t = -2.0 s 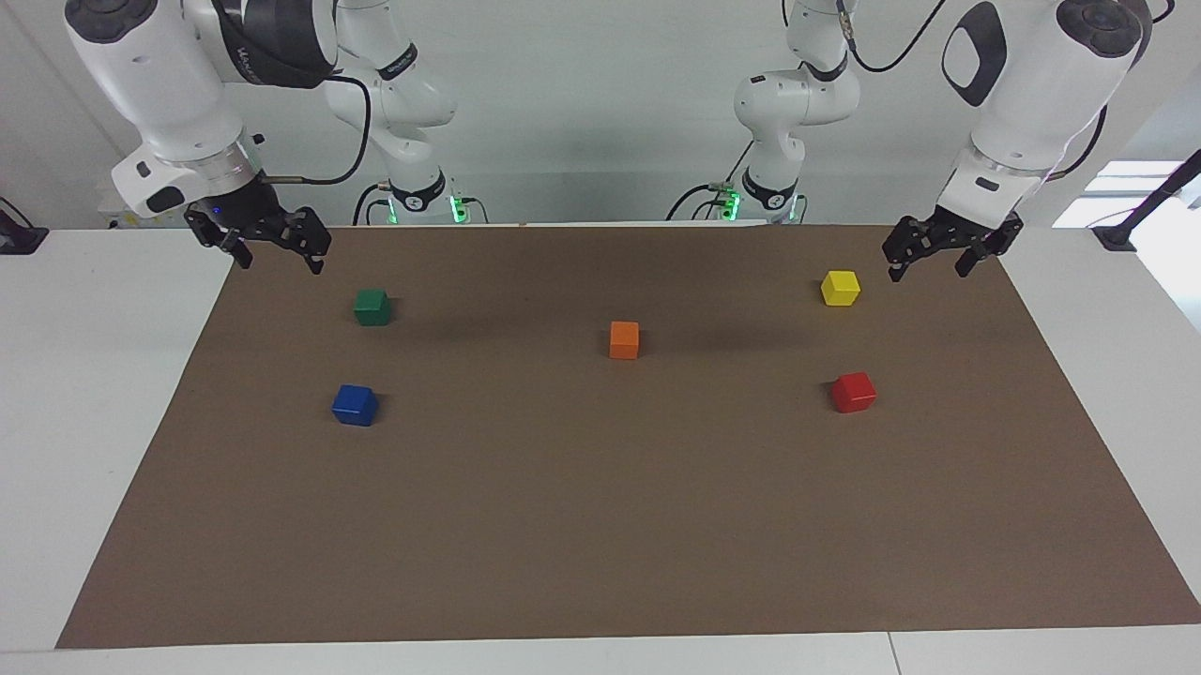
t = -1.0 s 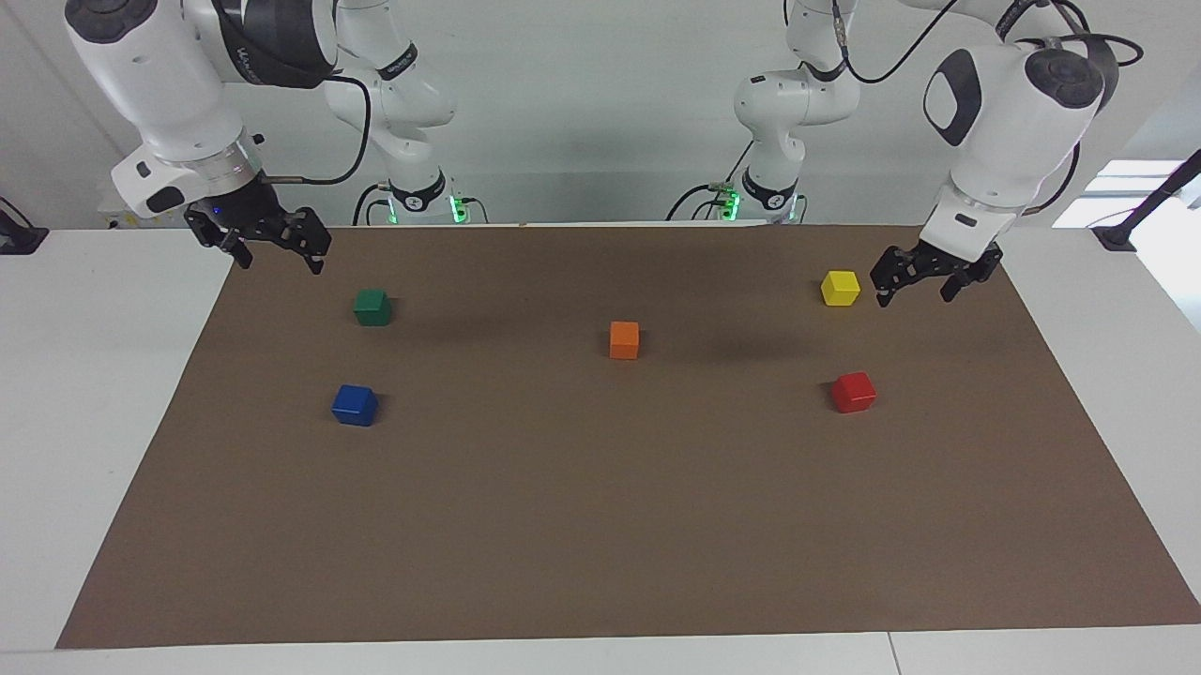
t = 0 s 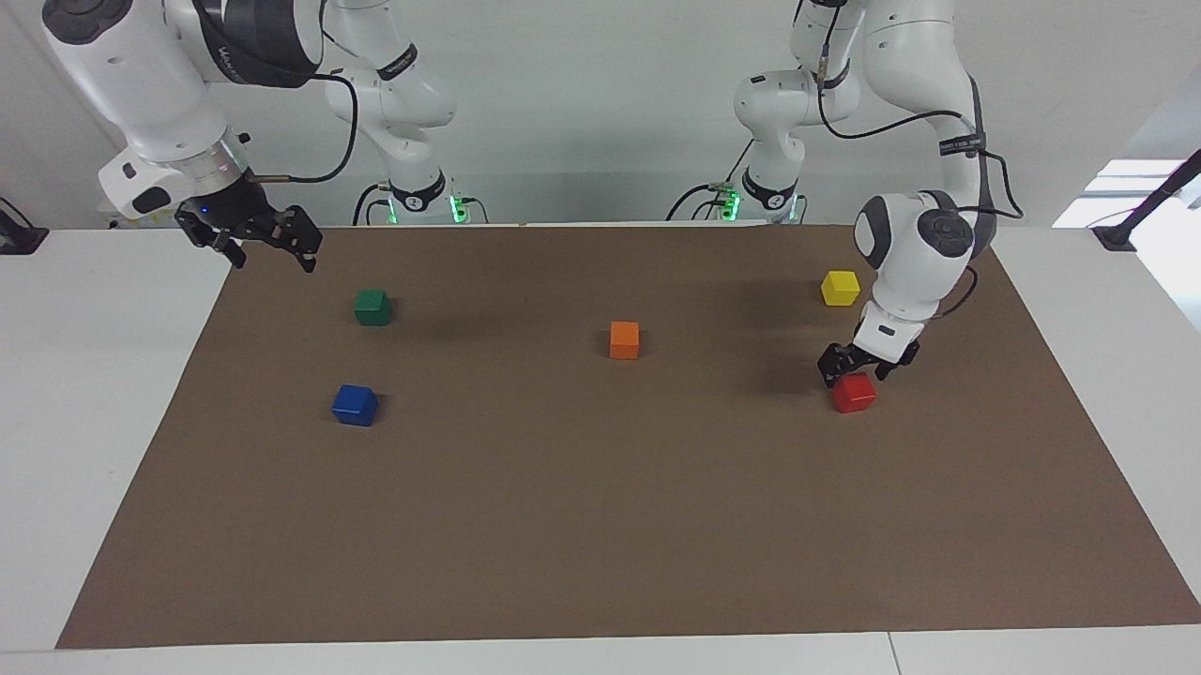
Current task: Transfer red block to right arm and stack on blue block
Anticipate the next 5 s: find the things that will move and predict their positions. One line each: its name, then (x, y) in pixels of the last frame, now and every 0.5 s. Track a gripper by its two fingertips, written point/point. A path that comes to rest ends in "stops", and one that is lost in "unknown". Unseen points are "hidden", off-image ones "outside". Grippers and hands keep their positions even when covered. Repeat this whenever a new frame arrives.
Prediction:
red block: (854, 392) (854, 390) (848, 365) (763, 282) (652, 243) (593, 255) (591, 255) (581, 252) (582, 262) (562, 269) (545, 263)
robot's left gripper: (830, 384)/(877, 377) (832, 397)/(859, 393) (826, 369)/(845, 356) (754, 295)/(762, 273) (633, 258)/(637, 229) (584, 277)/(578, 247) (583, 277)/(576, 248) (571, 267)/(565, 240) (572, 278)/(564, 253) (550, 287)/(546, 263) (529, 275)/(526, 254)
robot's right gripper: (244, 262)/(309, 266) (313, 283)/(354, 258) (416, 302)/(422, 266) (461, 312)/(435, 276) (510, 308)/(486, 272) (534, 319)/(519, 285) (543, 321)/(529, 286) (556, 311)/(538, 272) (557, 299)/(537, 257) stops

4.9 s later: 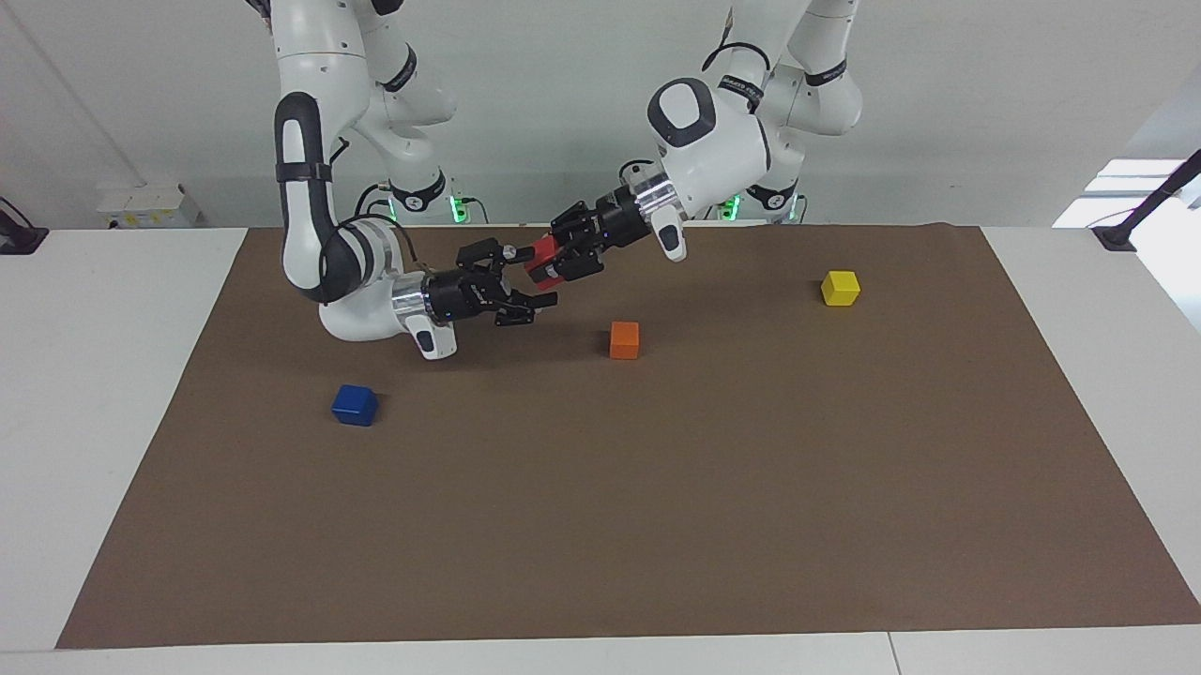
red block: (546, 263) (537, 266) (537, 268) (539, 272) (542, 274) (552, 275) (555, 277) (557, 282) (523, 283) (429, 305) (334, 333)
robot's left gripper: (530, 276)/(528, 254) (524, 282)/(520, 260) (522, 284)/(518, 262) (523, 289)/(519, 265) (526, 294)/(519, 259) (540, 299)/(529, 263) (592, 292)/(577, 254) (720, 312)/(687, 274) (849, 349)/(802, 318) (871, 363)/(849, 332) (904, 353)/(921, 321)
robot's right gripper: (557, 296)/(536, 254) (555, 291)/(542, 265) (553, 293)/(540, 267) (555, 298)/(544, 272) (558, 299)/(549, 273) (567, 299)/(558, 273) (568, 301)/(561, 276) (572, 306)/(566, 281) (536, 306)/(543, 283) (421, 332)/(443, 317) (308, 352)/(345, 347)

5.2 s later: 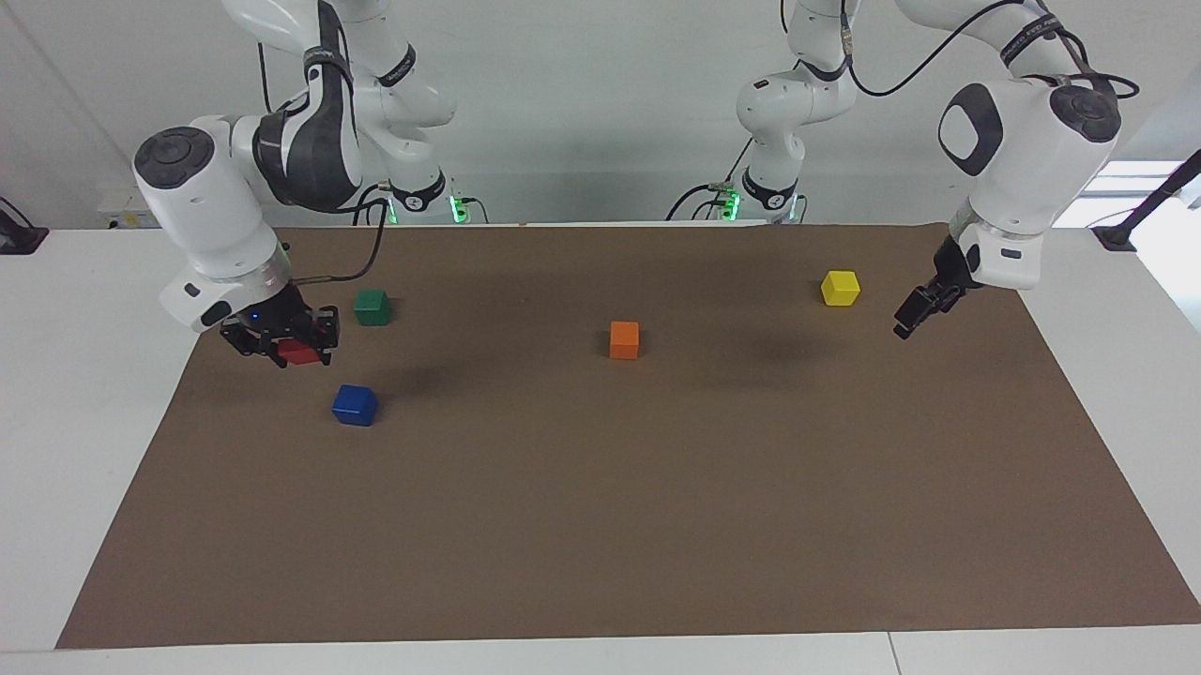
red block: (298, 345) (302, 379) (332, 389) (337, 387) (336, 386) (333, 389) (332, 390) (333, 390) (336, 390) stops
robot's left gripper: (903, 334)/(940, 309) (894, 296)/(955, 292) (883, 276)/(944, 274) (879, 265)/(941, 262) (870, 267)/(931, 264) (887, 273)/(950, 269) stops
robot's right gripper: (285, 363)/(324, 360) (286, 399)/(325, 398) (323, 405)/(359, 407) (320, 402)/(354, 406) (323, 401)/(355, 406) (320, 405)/(352, 410) (317, 405)/(349, 410) (319, 405)/(352, 410) (321, 405)/(353, 410) stops

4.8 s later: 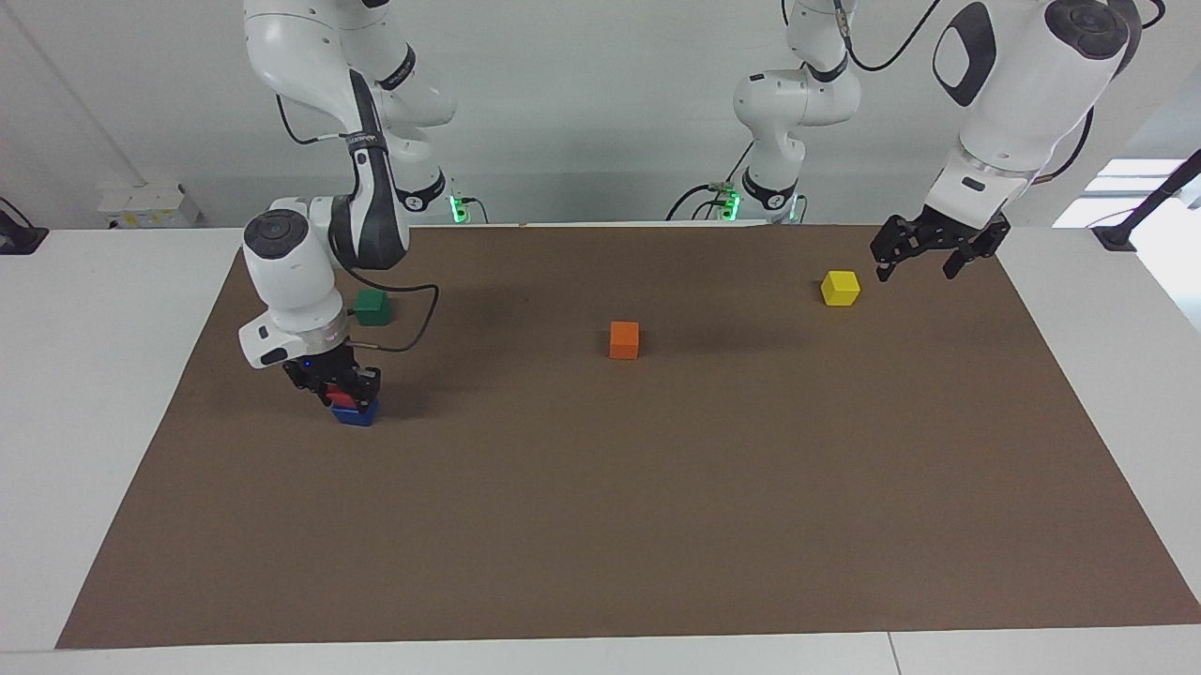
robot's right gripper: (329, 403)/(360, 409) (327, 401)/(357, 409) (322, 401)/(352, 409) (321, 404)/(352, 412) (320, 406)/(351, 414) (320, 405)/(352, 413) (310, 400)/(361, 411) (300, 390)/(357, 394) (274, 353)/(337, 354) (286, 277)/(349, 277) (264, 274)/(331, 275)

